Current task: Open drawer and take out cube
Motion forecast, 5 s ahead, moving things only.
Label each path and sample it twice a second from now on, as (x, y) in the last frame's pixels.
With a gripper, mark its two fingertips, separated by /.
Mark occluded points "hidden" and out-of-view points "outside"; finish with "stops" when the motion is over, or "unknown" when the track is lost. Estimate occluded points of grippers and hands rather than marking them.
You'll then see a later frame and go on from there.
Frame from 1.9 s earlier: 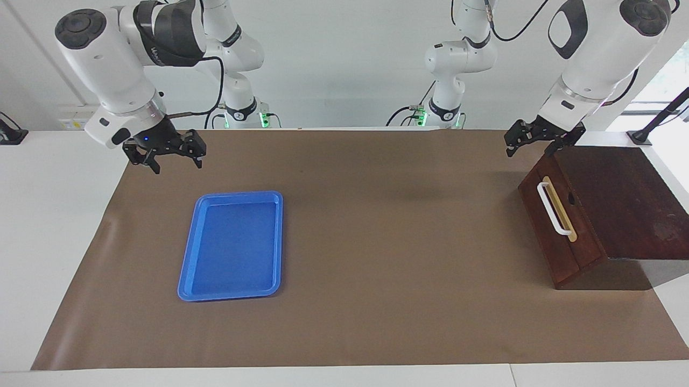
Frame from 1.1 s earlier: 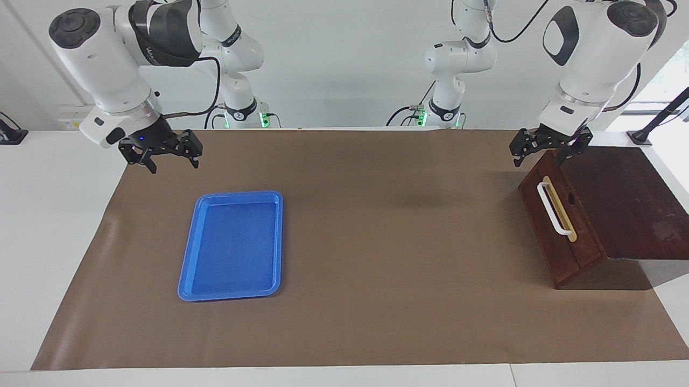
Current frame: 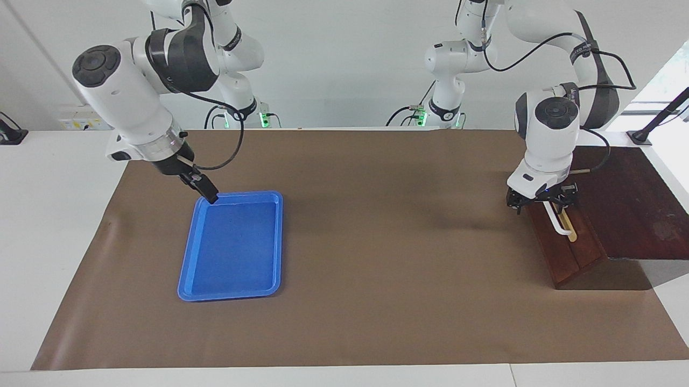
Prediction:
wooden drawer with white handle: (601, 214) (601, 214) (599, 214) (567, 214) (553, 214) stops
robot's left gripper: (521, 212)/(558, 211) (523, 215)/(559, 215) (519, 220)/(555, 219) (483, 224)/(517, 221) (472, 223)/(506, 220) (469, 222)/(503, 218) (482, 211)/(516, 200) (547, 207)/(561, 183) (564, 212)/(555, 185) (559, 213)/(545, 188) (553, 217)/(539, 194)
robot's right gripper: (188, 182)/(212, 199) (248, 184)/(258, 210) (283, 187)/(283, 216) (299, 186)/(299, 215) (304, 182)/(306, 211) (304, 182)/(307, 211) (304, 182)/(308, 210) (304, 181)/(308, 210) (317, 179)/(322, 207) (322, 177)/(327, 205) (325, 176)/(330, 204)

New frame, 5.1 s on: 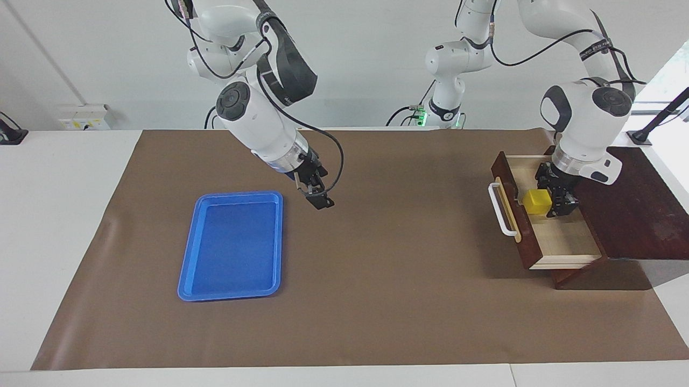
yellow cube: (537, 201) (538, 196) (491, 185) (412, 182) (394, 184) stops
robot's left gripper: (552, 216)/(540, 196) (557, 206)/(547, 190) (502, 197)/(493, 180) (422, 194)/(415, 178) (412, 196)/(403, 181) stops
robot's right gripper: (325, 176)/(330, 204) (325, 177)/(330, 204) (325, 176)/(330, 204) (325, 176)/(330, 204) (325, 176)/(330, 204) (331, 173)/(339, 200) (346, 174)/(357, 200) (364, 186)/(376, 212) (379, 175)/(392, 201) (386, 172)/(398, 196) (389, 179)/(397, 195)

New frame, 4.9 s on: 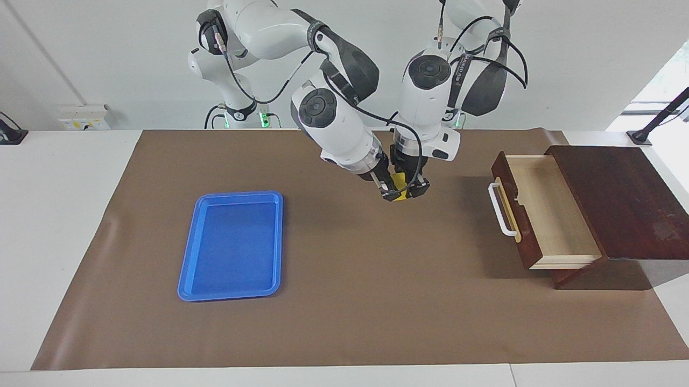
yellow cube: (396, 187) (396, 186) (338, 222) (227, 243) (235, 237) (251, 230) (256, 225) (260, 218) stops
wooden drawer with white handle: (550, 214) (550, 214) (550, 214) (550, 214) (563, 214) (576, 214) (596, 214) stops
robot's left gripper: (410, 196)/(400, 182) (421, 202)/(405, 178) (461, 212)/(450, 183) (496, 220)/(490, 192) (515, 223)/(509, 196) (545, 223)/(535, 196) (571, 223)/(560, 196) (570, 222)/(562, 196) (560, 198)/(569, 174) (531, 156)/(557, 141) (516, 143)/(549, 135)
robot's right gripper: (389, 179)/(397, 195) (387, 178)/(395, 194) (332, 213)/(335, 231) (220, 235)/(217, 254) (235, 226)/(235, 243) (248, 223)/(249, 239) (254, 219)/(256, 234) (258, 212)/(260, 226) (253, 213)/(254, 228) (254, 211)/(255, 227) (232, 185)/(236, 211)

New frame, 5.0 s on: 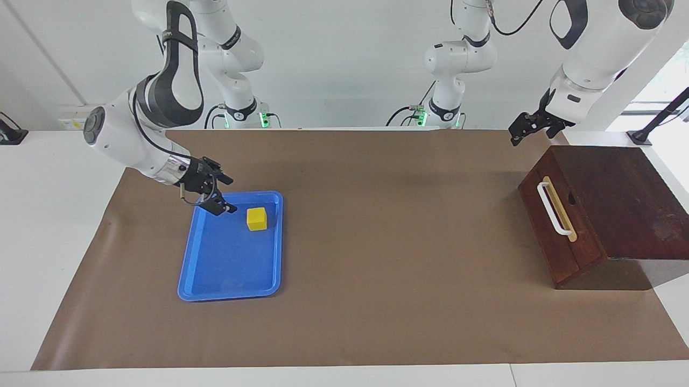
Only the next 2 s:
robot's right gripper: (236, 187)/(239, 213) (171, 160)/(190, 179) (143, 140)/(180, 145) (147, 143)/(186, 144) (151, 143)/(189, 143)

